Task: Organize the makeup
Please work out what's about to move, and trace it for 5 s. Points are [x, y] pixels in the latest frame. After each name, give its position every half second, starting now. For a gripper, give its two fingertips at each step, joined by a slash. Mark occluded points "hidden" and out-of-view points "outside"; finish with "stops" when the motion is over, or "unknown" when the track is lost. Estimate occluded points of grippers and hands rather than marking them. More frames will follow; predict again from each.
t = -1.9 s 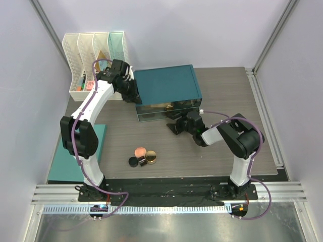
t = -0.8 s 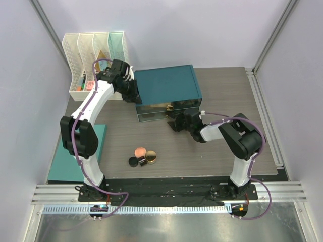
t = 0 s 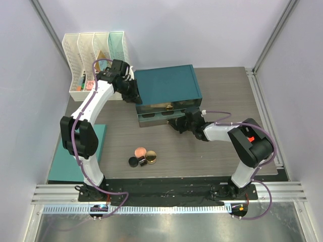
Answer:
clear drawer with gold knob: [170, 117] [171, 120] [171, 122] [171, 124] stops
robot's right gripper: [170, 122]/[170, 123] [172, 127]/[172, 127] [172, 130]/[172, 130] [172, 135]/[173, 135] [173, 136]/[175, 142] [171, 132]/[178, 138] [149, 141]/[162, 137] [145, 158]/[157, 147] [146, 160]/[157, 149] [149, 159]/[155, 153] [150, 157]/[158, 150]

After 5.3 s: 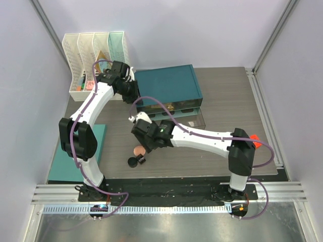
small dark brown jar: [141, 159] [141, 159] [141, 159] [141, 159] [141, 159] hidden hidden hidden hidden hidden [147, 132]
round black container: [132, 162] [132, 162] [132, 162] [132, 162] [132, 162] [132, 163] [125, 170] [122, 172] stops
robot's right gripper: [149, 146]/[158, 139] [160, 121]/[169, 117] [160, 128]/[169, 124] [158, 123]/[171, 118] [138, 152]/[148, 142] [139, 164]/[147, 153] [140, 162]/[143, 158] [142, 147]/[147, 143] [155, 123]/[161, 120] [151, 125]/[159, 121] [151, 129]/[159, 124]

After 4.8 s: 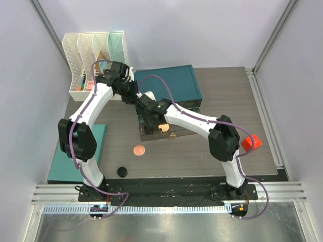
teal drawer cabinet: [168, 92] [162, 96] [160, 97] [160, 97] [160, 97] [160, 97] [160, 97] [160, 97] [168, 93] [176, 89] [178, 87]
clear drawer with gold knob: [171, 125] [167, 130] [164, 131] [163, 131] [163, 131] [163, 131] [163, 131] [163, 131] [169, 125] [176, 119] [178, 118]
round gold compact: [164, 128] [161, 133] [157, 134] [156, 134] [156, 134] [156, 134] [156, 134] [156, 133] [162, 128] [168, 122] [170, 120]
small dark brown jar: [148, 130] [145, 136] [142, 136] [141, 135] [140, 135] [140, 135] [140, 135] [141, 135] [146, 128] [153, 121] [155, 120]
robot's left gripper: [139, 104]/[141, 103] [136, 110]/[138, 110] [133, 110]/[135, 110] [131, 107]/[137, 106] [131, 106]/[138, 105] [128, 99]/[136, 97] [119, 115]/[119, 115] [113, 136]/[113, 136] [113, 140]/[113, 140] [115, 147]/[116, 146] [114, 151]/[126, 148]
robot's right gripper: [151, 126]/[159, 122] [146, 134]/[154, 129] [145, 132]/[155, 127] [146, 124]/[155, 120] [145, 121]/[155, 115] [153, 110]/[157, 108] [132, 102]/[132, 102] [122, 115]/[122, 115] [125, 113]/[125, 113] [140, 100]/[140, 100] [136, 93]/[137, 93]

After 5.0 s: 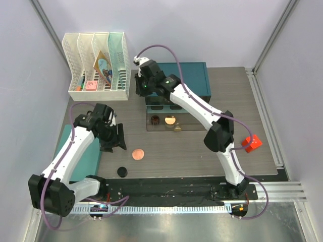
round pink puff: [138, 154] [138, 155] [140, 152] [149, 125] [159, 118] [163, 123] stops
round black container: [122, 172] [122, 172] [122, 172] [122, 172] [122, 172] [122, 172] [122, 172] [122, 172] [127, 171] [136, 149] [153, 119]
robot's left gripper: [114, 151]/[126, 148] [126, 150]/[136, 148] [138, 155]/[139, 155] [150, 125]/[150, 125] [152, 118]/[164, 117] [131, 121]/[148, 120] [113, 164]/[132, 161] [116, 172]/[133, 167] [125, 173]/[131, 172] [134, 148]/[142, 146] [151, 119]/[158, 117]
robot's right gripper: [136, 93]/[137, 93] [151, 86]/[152, 86] [183, 87]/[185, 87] [184, 92]/[185, 93] [182, 95]/[184, 95] [183, 98]/[184, 98] [178, 101]/[180, 101] [176, 102]/[177, 102] [176, 102]/[178, 102] [177, 101]/[179, 101] [179, 105]/[181, 105]

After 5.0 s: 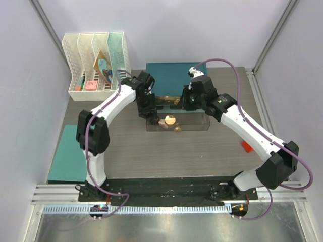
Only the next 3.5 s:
clear drawer with gold knob: [178, 118] [178, 118] [178, 118] [178, 118] [178, 118] [177, 112] [177, 108] [177, 108]
round black container: [153, 119] [158, 113] hidden hidden hidden hidden hidden hidden
robot's left gripper: [150, 119]/[157, 117] [154, 112]/[166, 108] [162, 93]/[163, 93] [156, 82]/[156, 82] [155, 86]/[155, 86] [156, 87]/[156, 87] [157, 87]/[157, 87] [147, 89]/[158, 86]
robot's right gripper: [179, 105]/[181, 105] [180, 116]/[182, 116] [174, 133]/[174, 133] [172, 139]/[172, 139] [174, 132]/[174, 132] [168, 115]/[168, 115] [171, 107]/[171, 107] [173, 97]/[173, 97]

